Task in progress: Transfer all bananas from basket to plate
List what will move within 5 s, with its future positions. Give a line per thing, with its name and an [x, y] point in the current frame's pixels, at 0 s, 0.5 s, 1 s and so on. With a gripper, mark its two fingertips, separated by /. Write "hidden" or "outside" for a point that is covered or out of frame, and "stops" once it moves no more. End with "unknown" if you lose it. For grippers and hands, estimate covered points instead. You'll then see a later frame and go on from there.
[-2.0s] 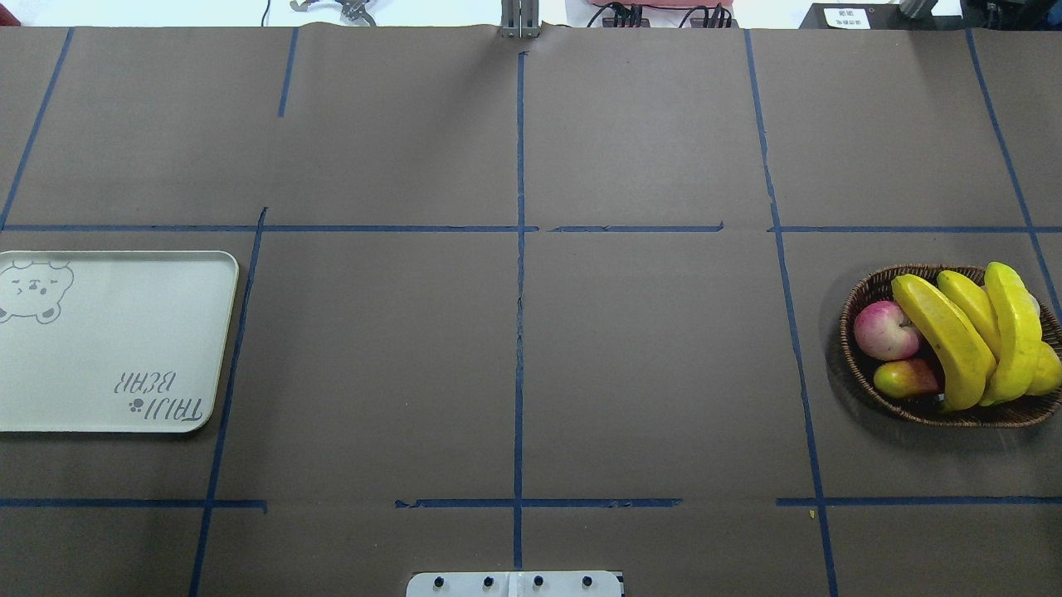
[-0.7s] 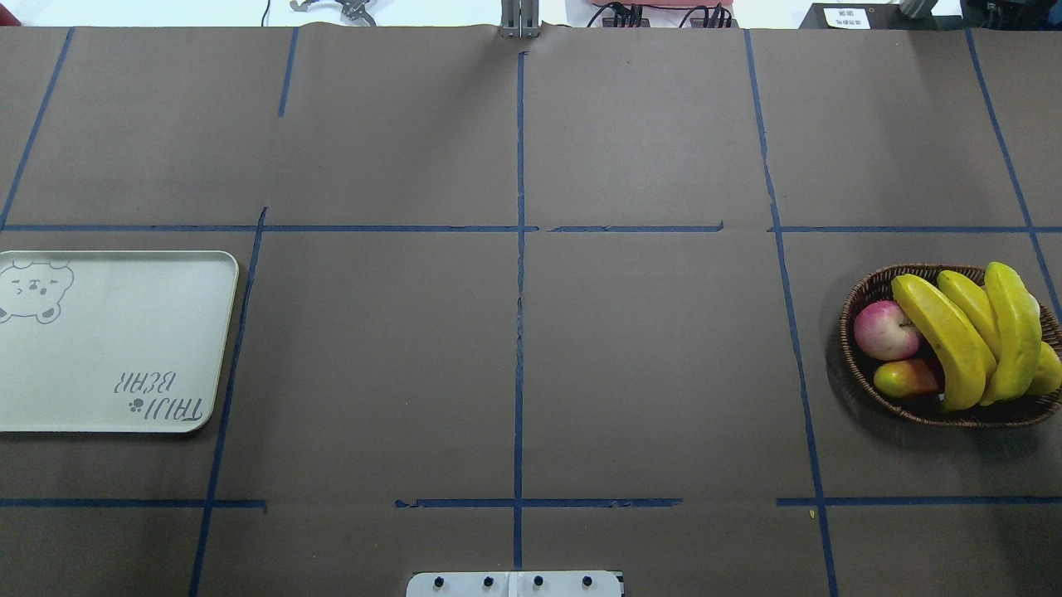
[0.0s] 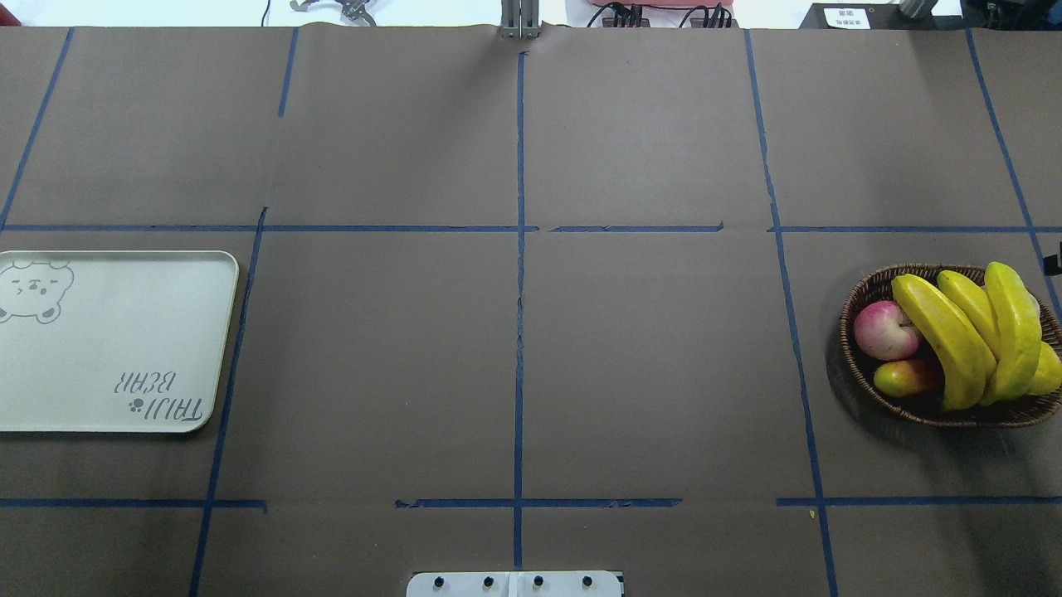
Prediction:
bright yellow banana: [1014, 330] [1014, 330] [1014, 330] [1017, 330] [1023, 330] [1005, 291] [981, 240] [929, 201] [797, 193] [659, 199] [554, 211]
robot's left gripper: outside outside outside outside outside outside outside outside outside/[48, 195] [209, 222]/[268, 202] [307, 209]/[363, 178]
robot's right gripper: [1038, 289]/outside [1016, 328]/outside [996, 336]/outside [992, 341]/[1042, 341] [1006, 343]/[1031, 343] [1045, 322]/outside [1038, 268]/[1060, 260] [932, 215]/[951, 209] [799, 202]/[818, 200] [660, 208]/[679, 208] [547, 219]/[567, 222]

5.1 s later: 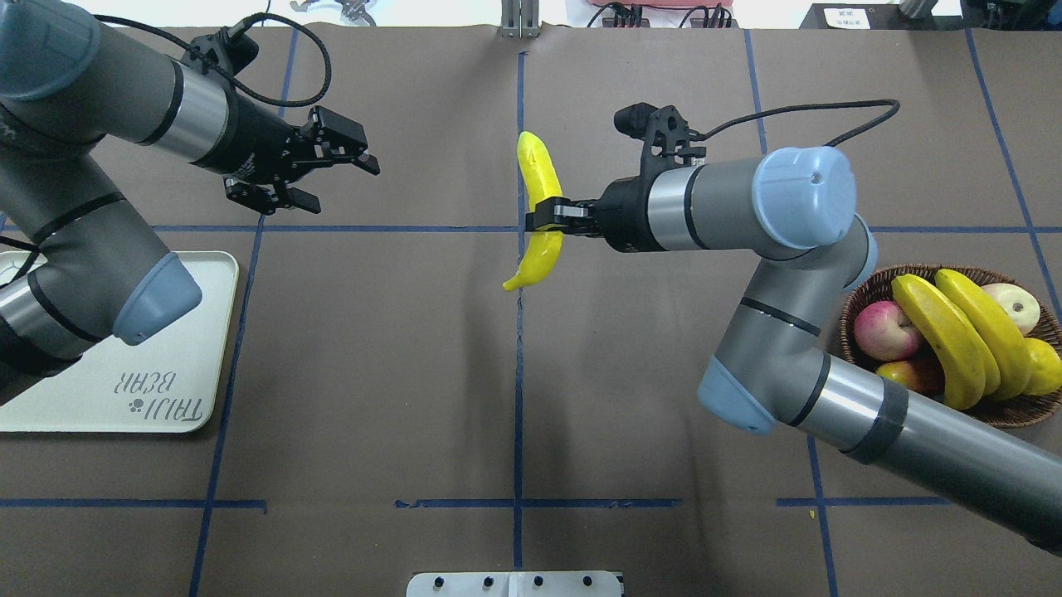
bright yellow banana: [541, 212] [502, 225] [481, 236] [472, 243] [464, 238] [456, 233] [433, 228] [259, 220] [116, 255] [24, 301] [8, 319]
robot's left gripper: [317, 206]/[371, 171] [377, 195]/[424, 147] [433, 220]/[482, 171] [450, 226]/[494, 183] [462, 221]/[495, 188] [471, 210]/[489, 192] [443, 195]/[459, 179] [302, 178]/[317, 163] [130, 216]/[147, 204] [34, 271]/[53, 261] outside/[21, 283]
robot's right gripper: [534, 221]/[554, 225] [475, 240]/[497, 244] [461, 247]/[482, 251] [457, 251]/[478, 254] [455, 253]/[477, 256] [453, 251]/[476, 254] [455, 222]/[512, 233] [524, 188]/[581, 205] [648, 174]/[704, 186] [749, 184]/[808, 184] [771, 191]/[831, 188]

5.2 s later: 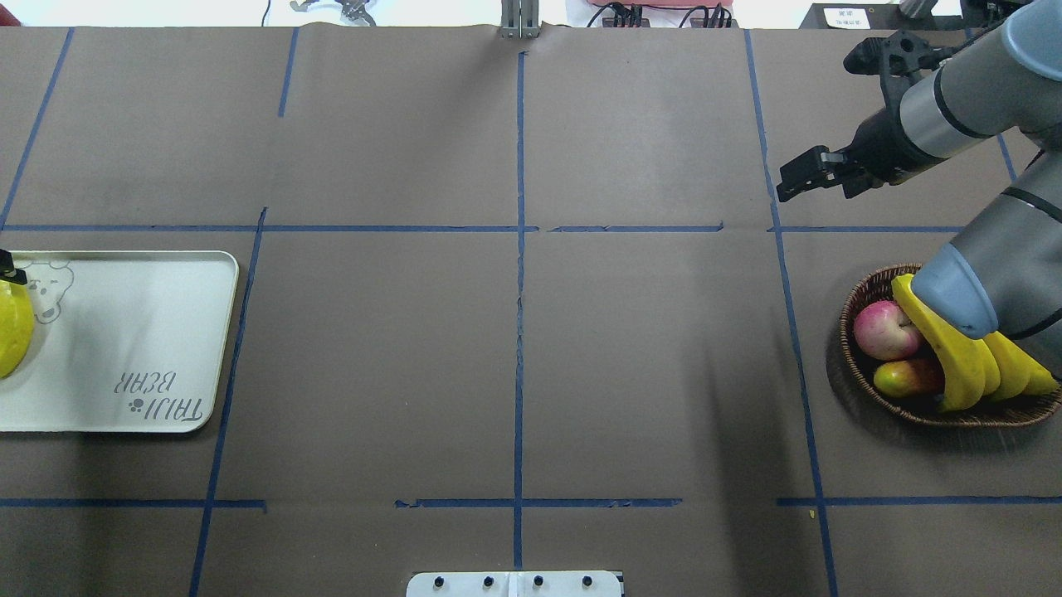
large yellow banana: [948, 338] [948, 338] [948, 338] [948, 338] [949, 335] [951, 330] [954, 324] [900, 292] [760, 244] [626, 233] [542, 230]
robot's left gripper: outside/[21, 282] outside/[16, 262] outside/[27, 252] outside/[29, 250] outside/[29, 250] outside/[29, 250] outside/[30, 250] outside/[41, 236] [55, 204]/[96, 187] [200, 171]/[237, 141] [317, 170]/[356, 129]
robot's right gripper: [777, 195]/[836, 192] [842, 236]/[905, 228] [929, 324]/[995, 303] [925, 366]/[986, 346] [925, 379]/[977, 362] [936, 375]/[961, 366] [940, 366]/[966, 358] [894, 326]/[919, 319] [743, 272]/[767, 271] [582, 264]/[608, 266] [485, 252]/[512, 255]

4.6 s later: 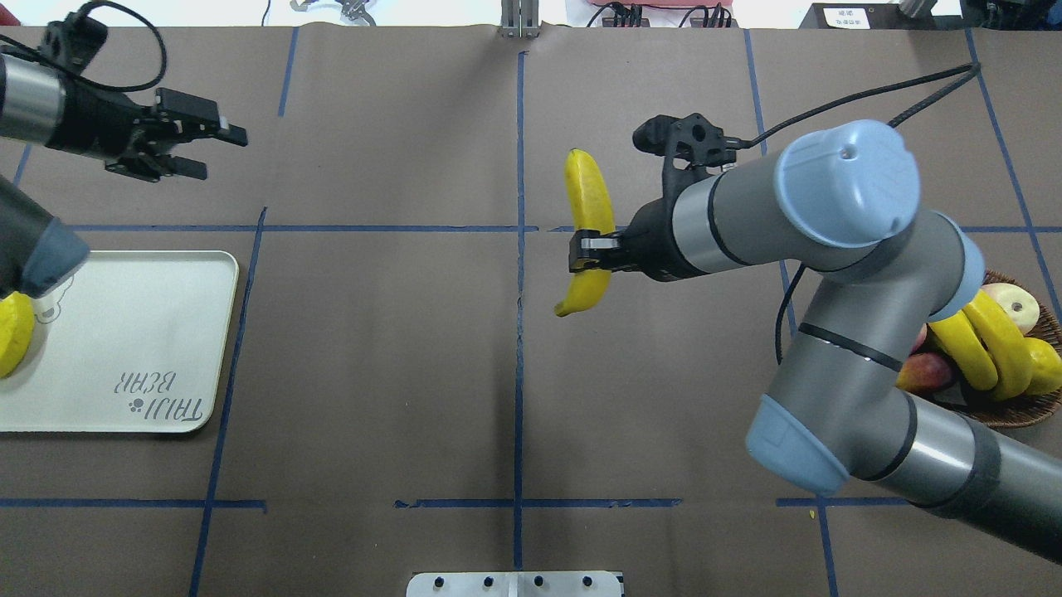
large yellow banana: [589, 232] [523, 228] [458, 225] [441, 225] [439, 224] [407, 226] [309, 250] [179, 284] [66, 314] stops
robot's left gripper: [241, 172]/[279, 140] [345, 173]/[384, 131] [428, 202]/[471, 162] [444, 205]/[477, 174] [449, 193]/[465, 178] [422, 199]/[437, 184] [289, 194]/[301, 179] [150, 254]/[165, 243] [70, 282]/[89, 273] [13, 274]/[55, 249] [36, 216]/[77, 191]
robot's right gripper: [550, 260]/[576, 262] [464, 251]/[492, 253] [425, 249]/[453, 252] [422, 251]/[451, 253] [419, 252]/[453, 255] [407, 235]/[479, 246] [484, 229]/[549, 240] [547, 225]/[611, 231] [555, 224]/[619, 230] [566, 218]/[629, 225] [667, 226]/[731, 225]

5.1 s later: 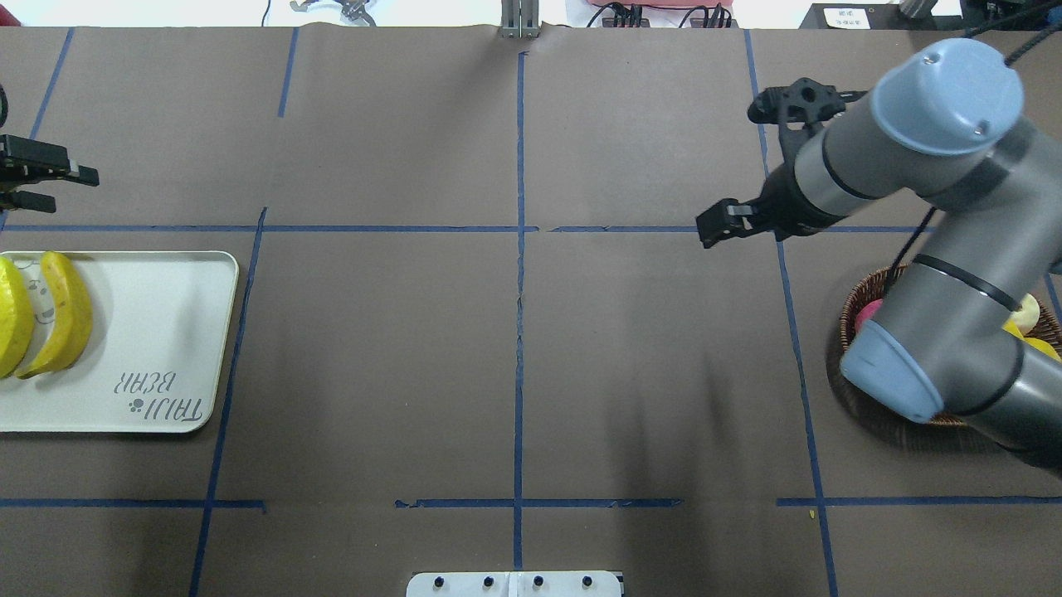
curved yellow banana: [991, 328] [991, 328] [991, 328] [991, 328] [991, 328] [991, 328] [991, 328] [994, 323] [986, 301] [962, 254] [920, 215]
robot's left gripper: [45, 209]/[86, 184] [141, 209]/[181, 182] [156, 214]/[197, 188] [158, 214]/[198, 188] [158, 214]/[198, 188] [157, 215]/[198, 189] [157, 215]/[198, 189] [157, 215]/[198, 190] [159, 216]/[200, 190] [164, 220]/[205, 195] [188, 211]/[228, 186]
robot's right gripper: [686, 234]/[751, 230] [836, 294]/[902, 275] [937, 338]/[994, 313] [986, 338]/[1038, 315] [989, 336]/[1036, 316] [990, 344]/[1033, 326] [983, 353]/[1022, 336] [991, 355]/[1011, 345] [997, 343]/[1016, 333] [1038, 293]/[1060, 281] [923, 242]/[946, 232]

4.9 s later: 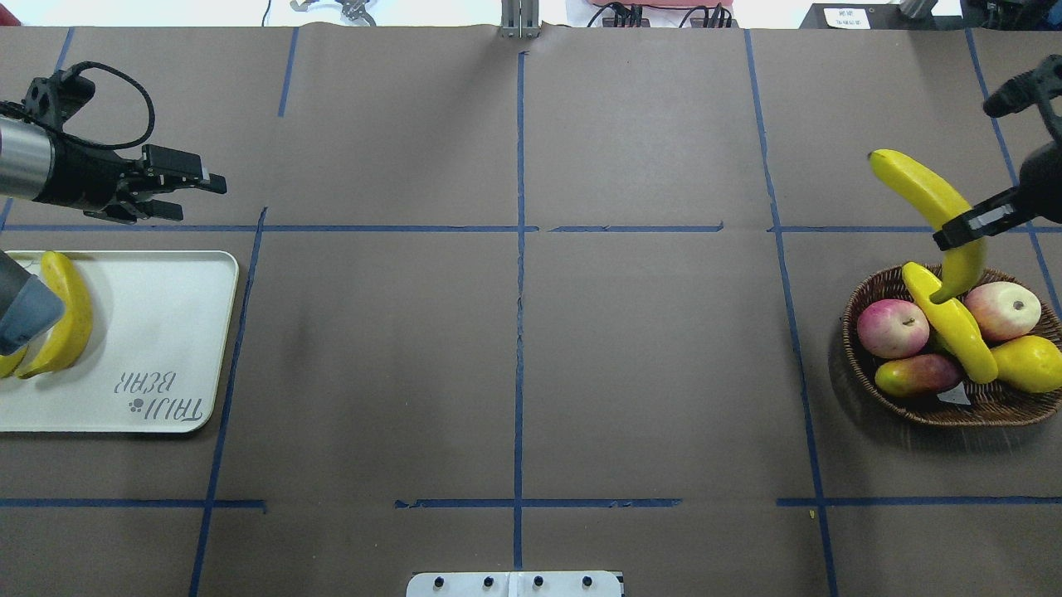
curved yellow banana: [943, 214] [799, 219] [656, 224] [513, 228] [472, 237] [455, 243] [451, 241] [427, 236] [375, 235] [259, 253] [149, 287]
robot's left gripper: [181, 214]/[221, 189] [238, 197]/[278, 172] [309, 164]/[347, 125] [378, 152]/[417, 105] [427, 195]/[469, 152] [446, 227]/[488, 187] [463, 216]/[477, 201] [440, 209]/[454, 194] [352, 206]/[364, 192] [231, 221]/[243, 207] [128, 267]/[143, 256]
robot's right gripper: [954, 246]/[976, 236] [735, 221]/[758, 218] [565, 229]/[588, 230] [479, 257]/[503, 260] [443, 268]/[468, 269] [439, 265]/[465, 267] [438, 264]/[464, 266] [424, 254]/[495, 261] [504, 232]/[572, 242] [608, 226]/[671, 229] [713, 231]/[776, 222]

